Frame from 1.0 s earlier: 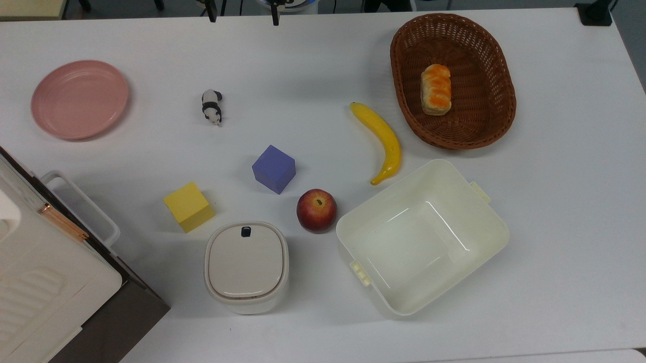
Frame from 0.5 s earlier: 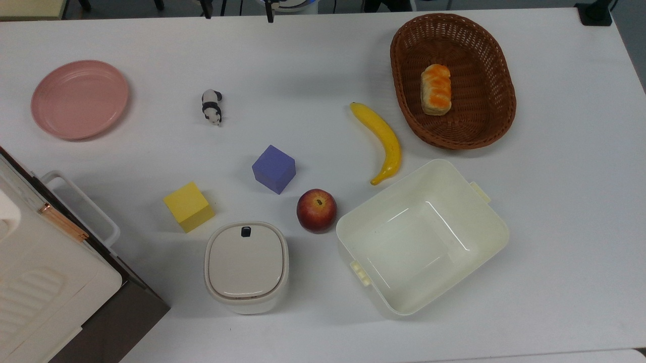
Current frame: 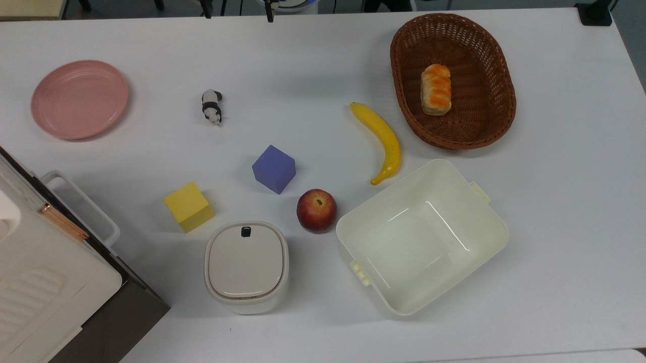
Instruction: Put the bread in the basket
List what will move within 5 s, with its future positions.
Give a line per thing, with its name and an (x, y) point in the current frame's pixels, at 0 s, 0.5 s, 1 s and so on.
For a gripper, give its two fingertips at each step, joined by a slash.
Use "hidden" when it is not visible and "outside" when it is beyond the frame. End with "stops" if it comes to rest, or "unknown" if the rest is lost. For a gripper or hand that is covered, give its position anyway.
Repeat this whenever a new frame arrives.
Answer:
gripper: (212, 15)/(268, 18) (218, 29)/(272, 32) (220, 36)/(275, 38) (270, 65)/(319, 63) (284, 77)/(330, 73) (297, 81)/(321, 79) (316, 80)/(323, 79) (370, 68)/(377, 67) (420, 50)/(428, 49) (422, 65)/(439, 63) (412, 65)/(450, 61)

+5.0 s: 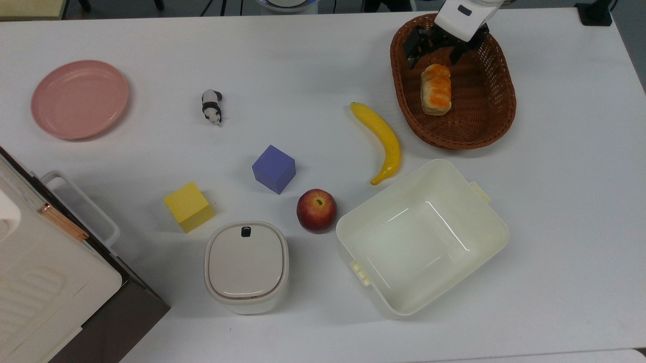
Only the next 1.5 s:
gripper: (412, 65)/(450, 61) (401, 71)/(441, 68) (318, 56)/(367, 65) (262, 23)/(317, 29)

